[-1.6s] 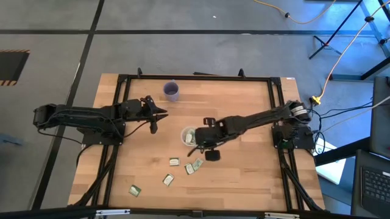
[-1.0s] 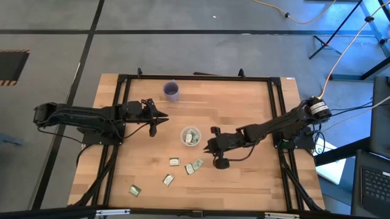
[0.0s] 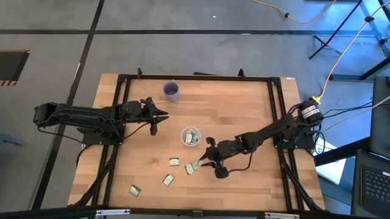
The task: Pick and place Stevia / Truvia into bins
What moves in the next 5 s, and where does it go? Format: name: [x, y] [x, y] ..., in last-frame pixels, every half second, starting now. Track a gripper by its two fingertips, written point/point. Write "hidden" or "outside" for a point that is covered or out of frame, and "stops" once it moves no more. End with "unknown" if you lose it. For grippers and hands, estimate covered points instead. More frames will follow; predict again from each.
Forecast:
green and white sweetener packet: [197, 164] [197, 164] [197, 164] [195, 158] [189, 145] [191, 136] stops
robot's left gripper: [169, 114]/[169, 117] [169, 114]/[169, 117] [169, 114]/[169, 117] [169, 114]/[169, 117] [169, 114]/[169, 117] [169, 114]/[169, 117] [169, 114]/[169, 117] [172, 121]/[171, 124] [176, 150]/[173, 156] [178, 161]/[176, 165] [174, 159]/[173, 163]
robot's right gripper: [202, 166]/[200, 161] [199, 165]/[198, 160] [201, 163]/[200, 160] [200, 162]/[200, 160] [193, 144]/[193, 143] [195, 134]/[195, 134] [195, 137]/[195, 136] [195, 137]/[196, 132] [207, 131]/[208, 127] stops

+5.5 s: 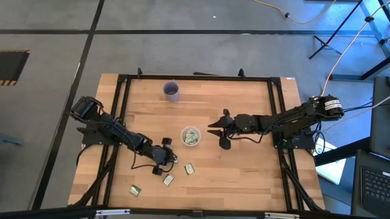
green and white sweetener packet: [174, 161] [173, 161] [188, 139] stops
green and white sweetener packet: [190, 169] [190, 169] [190, 169] [190, 169] [190, 169] [190, 169] [190, 169] [190, 169] [190, 164] [190, 158] [191, 146]
robot's left gripper: [174, 160]/[173, 162] [174, 162]/[174, 163] [188, 141]/[188, 142] [192, 136]/[192, 138] [192, 136]/[192, 139] [191, 134]/[191, 138] [184, 135]/[183, 139] [183, 135]/[183, 139] [183, 136]/[182, 139] [182, 136]/[182, 139] [181, 145]/[180, 149]
robot's right gripper: [207, 131]/[208, 127] [208, 131]/[208, 127] [208, 131]/[208, 127] [208, 131]/[208, 127] [208, 131]/[208, 127] [208, 132]/[208, 127] [197, 156]/[196, 151] [191, 170]/[190, 166] [192, 170]/[191, 167] [192, 168]/[192, 167] [193, 144]/[193, 143]

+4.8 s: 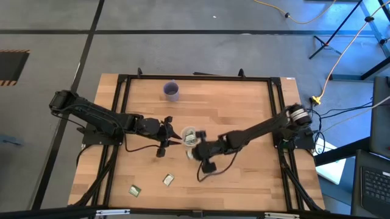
green and white sweetener packet: [191, 155] [191, 137] [191, 137] [191, 137] hidden [191, 137] stops
green and white sweetener packet: [168, 179] [168, 179] [168, 179] [168, 179] [168, 179] [168, 179] [168, 178] [168, 175] [178, 158] [191, 136] [191, 136]
robot's left gripper: [182, 139]/[181, 143] [177, 156]/[175, 159] [175, 162]/[173, 166] [176, 167]/[174, 172] [174, 173]/[171, 178] [172, 175]/[170, 178] [169, 174]/[168, 176] [169, 174]/[169, 174] [185, 138]/[185, 138] [193, 133]/[193, 133] [193, 132]/[193, 133]
robot's right gripper: [192, 155]/[192, 155] [192, 135]/[192, 135] [193, 138]/[193, 137] [192, 139]/[192, 136] [189, 141]/[189, 136] [197, 134]/[197, 130] [198, 132]/[199, 128] [206, 132]/[207, 128] [211, 130]/[212, 126] stops

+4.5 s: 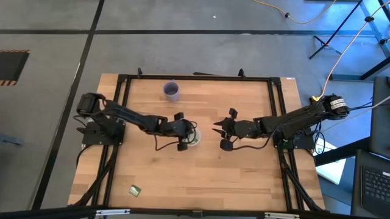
robot's left gripper: [193, 133]/[193, 133] [193, 132]/[193, 133] [186, 136]/[185, 138] [162, 171]/[161, 174] [142, 188]/[142, 192] [139, 191]/[139, 195] [139, 188]/[138, 190] [140, 189]/[140, 189] [177, 156]/[177, 156] [193, 137]/[193, 137] [194, 135]/[194, 138]

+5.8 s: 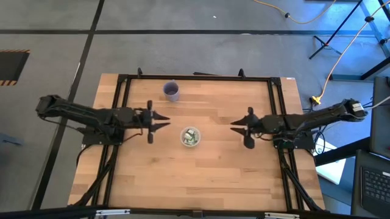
robot's left gripper: [171, 120]/[171, 123] [159, 114]/[160, 117] [155, 110]/[155, 113] stops
robot's right gripper: [230, 129]/[230, 124] [238, 126]/[238, 122] [242, 124]/[242, 120] [242, 124]/[242, 120] [245, 123]/[245, 118] stops

